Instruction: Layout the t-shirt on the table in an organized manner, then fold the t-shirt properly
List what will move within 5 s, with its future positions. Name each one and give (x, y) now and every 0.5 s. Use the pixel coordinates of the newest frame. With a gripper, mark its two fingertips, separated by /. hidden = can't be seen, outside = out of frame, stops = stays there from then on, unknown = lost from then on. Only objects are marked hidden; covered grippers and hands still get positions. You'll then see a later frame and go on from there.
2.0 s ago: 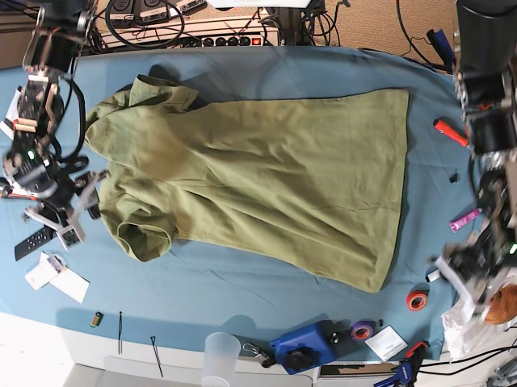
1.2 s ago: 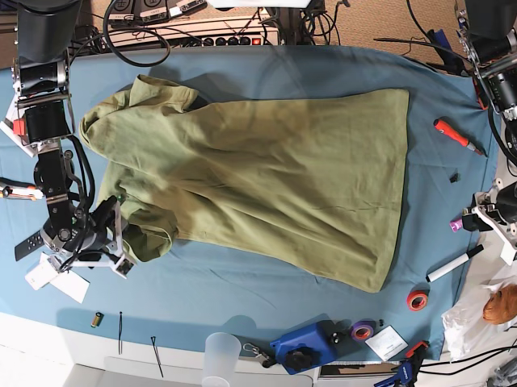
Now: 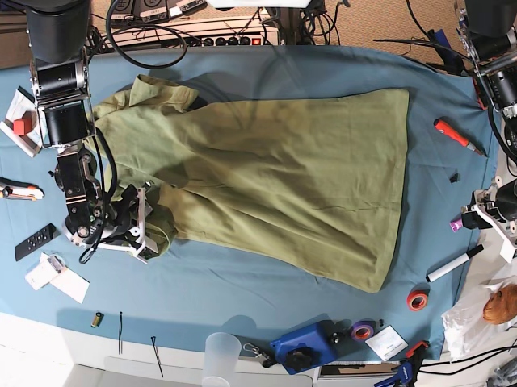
olive green t-shirt: (265, 179) (256, 184) (224, 198) (216, 206) (215, 206) (214, 206) (213, 206) (213, 206) (213, 206) (213, 206) (210, 203)
robot's left gripper: (481, 227)/(467, 228) (481, 227)/(467, 228) (480, 227)/(465, 228) (474, 230)/(460, 231) (463, 221)/(451, 220) (445, 189)/(433, 182) (453, 172)/(441, 167) (454, 173)/(442, 168) stops
robot's right gripper: (145, 203)/(133, 217) (119, 246)/(118, 247) (88, 276)/(87, 277) (99, 305)/(89, 307) (86, 316)/(68, 317) (81, 270)/(66, 270) (69, 159)/(56, 160) (77, 110)/(66, 107) (113, 113)/(102, 112) (143, 117)/(132, 117) (110, 110)/(109, 110)

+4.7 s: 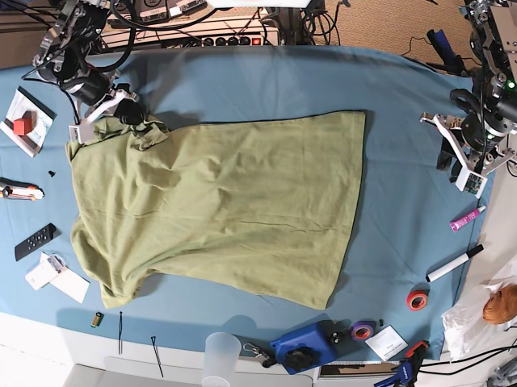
olive green t-shirt: (213, 206) (208, 201) (203, 196) (199, 193) (199, 193) (199, 193) (199, 193) (202, 191) (209, 185) (224, 162) (220, 165)
robot's left gripper: (454, 177)/(441, 172) (454, 177)/(441, 172) (451, 162)/(439, 157) (411, 143)/(395, 133) (330, 113)/(316, 92) (324, 112)/(314, 89) (325, 122)/(315, 100) (326, 118)/(323, 111) (375, 131)/(374, 130) (395, 96)/(394, 95) (387, 109)/(386, 108)
robot's right gripper: (144, 113)/(142, 113) (96, 109)/(96, 109) (56, 105)/(56, 105) (45, 96)/(44, 96) (44, 94)/(43, 94) (44, 93)/(43, 93) (44, 93)/(43, 93) (44, 93)/(43, 93) (40, 95)/(39, 95) (45, 70)/(44, 70) (48, 67)/(47, 67)

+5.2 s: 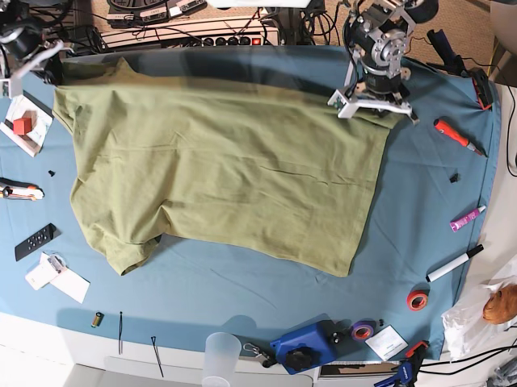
olive green t-shirt: (217, 168) (214, 177) (211, 181) stops
robot's left gripper: (382, 118)/(381, 117) (378, 149)/(377, 148) (347, 170)/(346, 169) (346, 180)/(345, 179) (340, 193)/(339, 192) (362, 202)/(347, 189) (372, 185)/(355, 174) (392, 180)/(373, 175) (382, 162)/(366, 160) (366, 164)/(357, 163) (359, 159)/(351, 157)
robot's right gripper: (63, 74)/(62, 74) (59, 107)/(57, 107) (84, 105)/(83, 104) (84, 130)/(83, 129) (86, 139)/(85, 139) (96, 140)/(86, 138) (80, 146)/(72, 144) (56, 143)/(49, 141) (39, 151)/(33, 148) (10, 137)/(4, 134) (31, 97)/(25, 93)

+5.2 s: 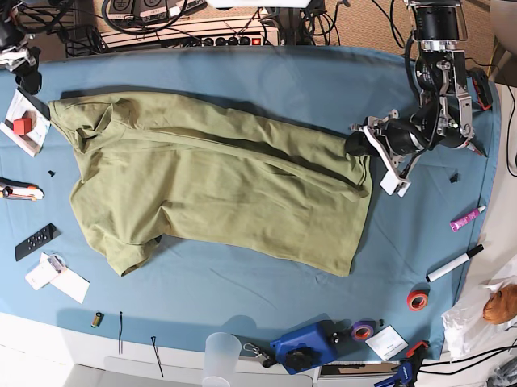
olive green t-shirt: (210, 185) (212, 185) (250, 177) (264, 170) (274, 164) (285, 159) stops
orange-handled screwdriver: (457, 136) (457, 136) (457, 136) (457, 136) (461, 138) (467, 140) (467, 140) hidden hidden hidden hidden
robot's left gripper: (358, 157)/(350, 155) (362, 158)/(360, 158) (420, 165)/(419, 165) (430, 136)/(428, 136) (428, 119)/(427, 120) (455, 107)/(453, 107) (463, 122)/(452, 123) (458, 187)/(443, 186) (462, 218)/(445, 217) (515, 209)/(500, 211) (507, 197)/(492, 200)
robot's right gripper: (41, 87)/(36, 83) (43, 82)/(34, 75) (44, 80)/(36, 74) (94, 87)/(85, 84) (94, 87)/(86, 83) (93, 86)/(84, 82) (90, 94)/(82, 90) (74, 142)/(63, 139) (81, 207)/(65, 205) (134, 219)/(118, 219) (149, 212)/(134, 213)

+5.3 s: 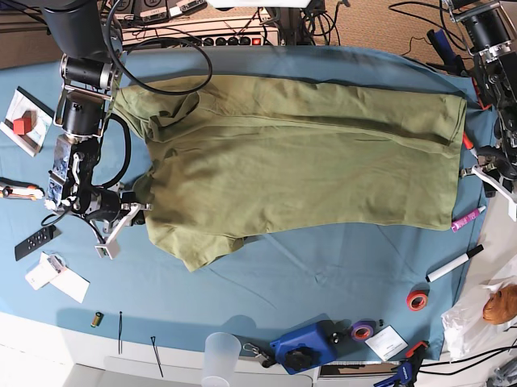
olive green t-shirt: (285, 158) (287, 158) (287, 158) (287, 158) (288, 158) (291, 157) (293, 154) (293, 150) stops
robot's left gripper: (506, 196)/(491, 199) (501, 199)/(485, 202) (501, 199)/(485, 202) (498, 200)/(483, 203) (498, 200)/(483, 203) (498, 200)/(483, 203) (498, 200)/(482, 203) (498, 200)/(482, 203) (498, 200)/(482, 203) (497, 201)/(482, 204) (456, 210)/(440, 209)
robot's right gripper: (150, 201)/(149, 201) (143, 163)/(143, 163) (124, 168)/(117, 170) (126, 220)/(112, 219) (167, 213)/(156, 211) (175, 197)/(174, 197) (177, 183)/(176, 183) (153, 152)/(152, 152) (135, 162)/(125, 164) (156, 205)/(146, 205) (184, 196)/(174, 195)

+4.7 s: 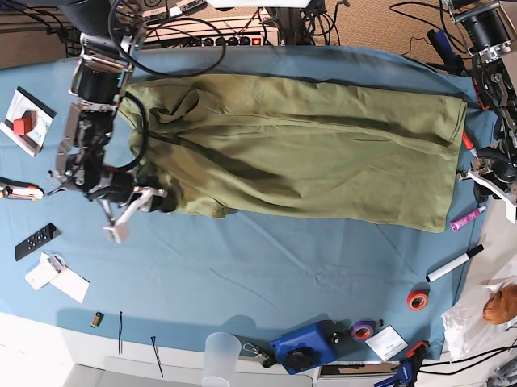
olive green t-shirt: (292, 148) (292, 148) (292, 148) (292, 148) (292, 148) (292, 148) (290, 151) (286, 150) (286, 138) (287, 128) (285, 125)
robot's left gripper: (497, 201)/(482, 204) (457, 239)/(440, 237) (453, 224)/(439, 225) (435, 224)/(433, 224) (436, 234)/(418, 234) (419, 225)/(417, 225) (436, 231)/(435, 231) (454, 206)/(453, 206) (449, 189)/(449, 189) (453, 165)/(452, 166) (456, 166)/(455, 166)
robot's right gripper: (178, 198)/(167, 198) (184, 195)/(173, 195) (182, 194)/(172, 194) (181, 193)/(173, 193) (177, 191)/(176, 191) (177, 191)/(176, 191) (174, 220)/(172, 220) (167, 214)/(166, 214) (144, 184)/(143, 185) (145, 146)/(144, 146) (145, 140)/(144, 141)

